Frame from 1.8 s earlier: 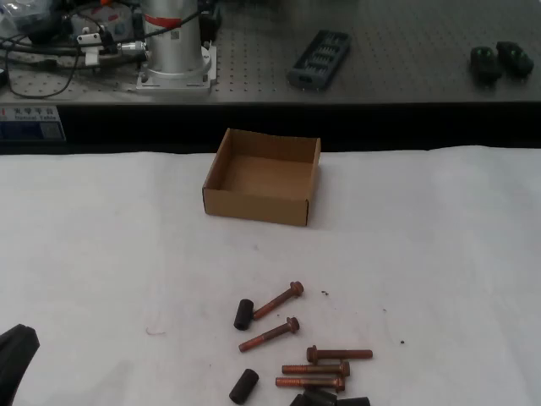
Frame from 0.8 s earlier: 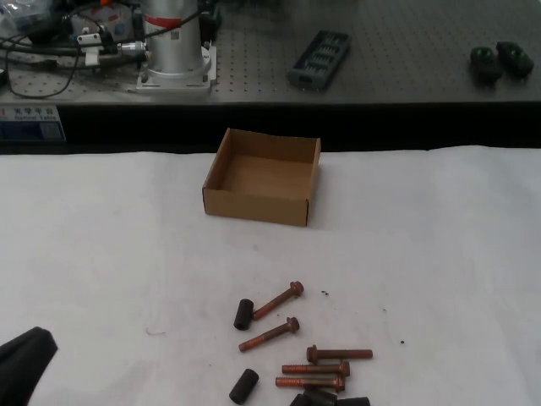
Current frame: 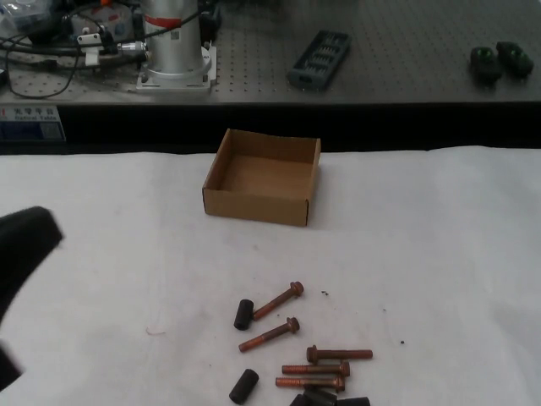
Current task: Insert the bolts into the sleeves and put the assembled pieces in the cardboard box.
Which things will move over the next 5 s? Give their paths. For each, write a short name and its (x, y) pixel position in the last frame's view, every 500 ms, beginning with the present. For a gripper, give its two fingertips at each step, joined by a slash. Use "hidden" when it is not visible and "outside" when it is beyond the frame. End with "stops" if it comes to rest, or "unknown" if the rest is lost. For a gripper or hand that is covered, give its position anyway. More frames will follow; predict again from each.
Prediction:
robot's left gripper: (48, 231)/(49, 232) (153, 296)/(154, 296) (175, 315)/(176, 315) (176, 312)/(177, 313) (176, 312)/(177, 313) (176, 312)/(177, 313) (176, 312)/(177, 313) (176, 312)/(177, 313) (176, 312)/(177, 313) (191, 316)/(192, 316) (261, 270)/(268, 273)
robot's right gripper: outside (442, 298)/(454, 293) (426, 350)/(435, 323) (397, 379)/(398, 351) outside/(368, 388) outside/(365, 397) outside/(351, 395) outside outside (362, 310)/(369, 300) (444, 230)/(456, 223)

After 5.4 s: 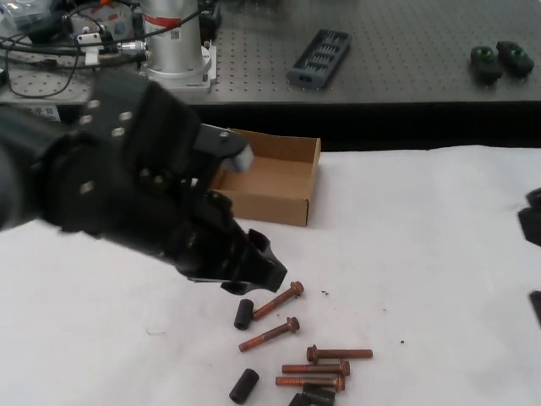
copper-coloured bolt: (279, 300) (279, 300) (279, 301) (279, 301) (279, 302) (282, 284) (290, 234) (280, 206) (255, 251) (228, 337) (229, 366)
black sleeve: (538, 206) hidden hidden hidden hidden hidden hidden hidden (491, 356) (429, 397) (389, 398)
black sleeve: (243, 315) (243, 315) (243, 315) (243, 315) (243, 315) (234, 313) (215, 310) (215, 310) (215, 310) hidden (215, 310)
robot's left gripper: (246, 262)/(274, 274) (264, 264)/(285, 284) (274, 264)/(290, 288) (281, 272)/(295, 296) (288, 281)/(300, 303) (286, 288)/(293, 300) (307, 224)/(317, 235) (304, 170)/(317, 183) (258, 218)/(271, 239) (224, 314)/(234, 337) (215, 334)/(223, 362)
robot's right gripper: outside outside outside outside outside outside outside outside (463, 375)/(470, 365) outside/(437, 391) outside/(383, 395)

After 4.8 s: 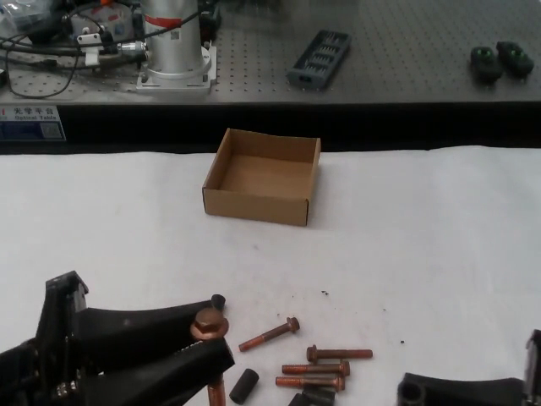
copper-coloured bolt: (213, 357) (254, 381) (273, 378) (330, 389) (336, 382) (342, 385) (358, 392) (358, 394) (356, 399) (344, 398) (333, 401)
black sleeve: (410, 398) (357, 398) hidden hidden hidden hidden hidden hidden hidden hidden hidden
robot's left gripper: (209, 325)/(218, 351) (253, 359)/(262, 390) (277, 356)/(287, 386) (331, 373)/(341, 404) (336, 362)/(346, 394) (336, 364)/(346, 395) (357, 377)/outside (361, 381)/outside (358, 391)/outside (350, 389)/outside (332, 399)/outside
robot's right gripper: (407, 404)/(412, 389) (353, 404)/(357, 387) outside outside outside outside outside outside outside outside outside

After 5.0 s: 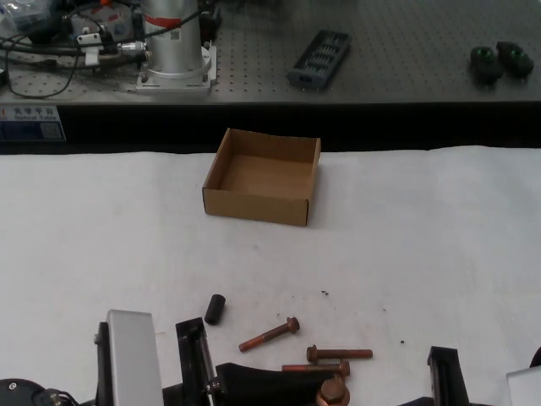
copper-coloured bolt: (332, 402) (334, 404) hidden (343, 401) (366, 277) (401, 90) (386, 55) (329, 96) (296, 116) (303, 154) (288, 148)
black sleeve: hidden hidden hidden hidden hidden (406, 55) (385, 46) (327, 90) (295, 110) (302, 149) (288, 144)
robot's left gripper: (332, 399)/outside (332, 404)/outside (325, 376)/outside (247, 340)/(277, 404) (188, 292)/(188, 293) (186, 306)/(187, 307) (214, 333)/(215, 333) (211, 335)/(211, 335) (206, 332)/(206, 332) stops
robot's right gripper: outside outside outside outside (344, 314)/(352, 305) (385, 86)/(398, 82) (388, 40)/(400, 39) (332, 103)/(340, 102) (296, 111)/(304, 111) (298, 150)/(305, 151) (289, 149)/(295, 150)

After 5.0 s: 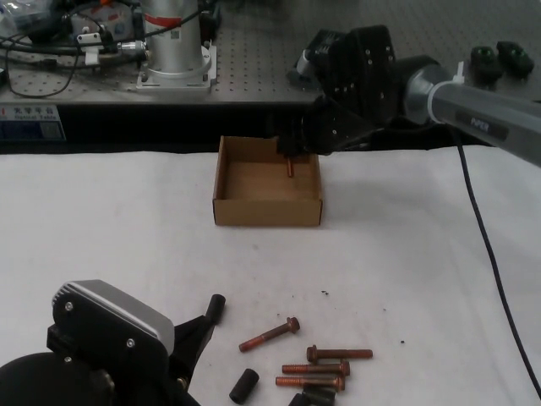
copper-coloured bolt: (288, 147) (281, 167) (276, 183) (278, 183) (281, 183) (289, 182) (293, 182) hidden (296, 182) hidden hidden
black sleeve: (288, 143) (280, 163) (274, 179) (276, 179) (281, 179) (288, 178) (293, 178) hidden (296, 178) hidden hidden
robot's left gripper: (206, 332)/(206, 332) (206, 332)/(206, 332) (205, 331)/(205, 331) (202, 329)/(202, 329) (207, 343)/(208, 343) (244, 330)/(263, 347) (299, 286)/(321, 309) (315, 310)/(325, 334) (307, 310)/(308, 335) (313, 289)/(314, 314) (282, 287)/(287, 310)
robot's right gripper: (289, 148)/(295, 149) (288, 159)/(300, 161) (268, 149)/(289, 155) (251, 72)/(270, 75) (321, 68)/(324, 68) (451, 181)/(454, 179) (463, 375)/(464, 371) outside outside stops

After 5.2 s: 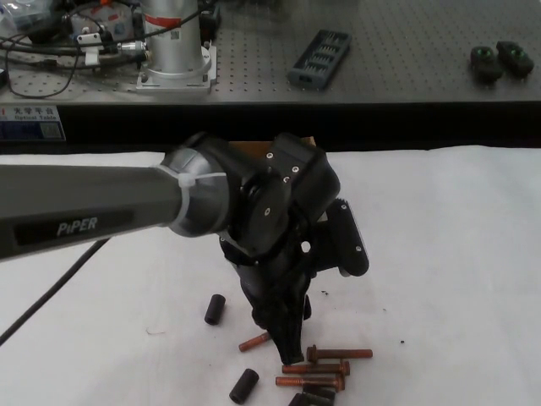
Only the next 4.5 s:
copper-coloured bolt: (270, 334) (270, 334) (272, 337) (271, 336) (269, 333) (275, 300) (293, 268) (292, 264) (252, 291) (214, 309)
robot's left gripper: (287, 291)/(293, 317) (285, 315)/(292, 340) (292, 331)/(298, 352) (293, 335)/(297, 350) (287, 323)/(290, 339) (296, 278)/(300, 295) (314, 237)/(321, 254) (313, 237)/(320, 259) (272, 260)/(281, 287) (207, 282)/(222, 297)

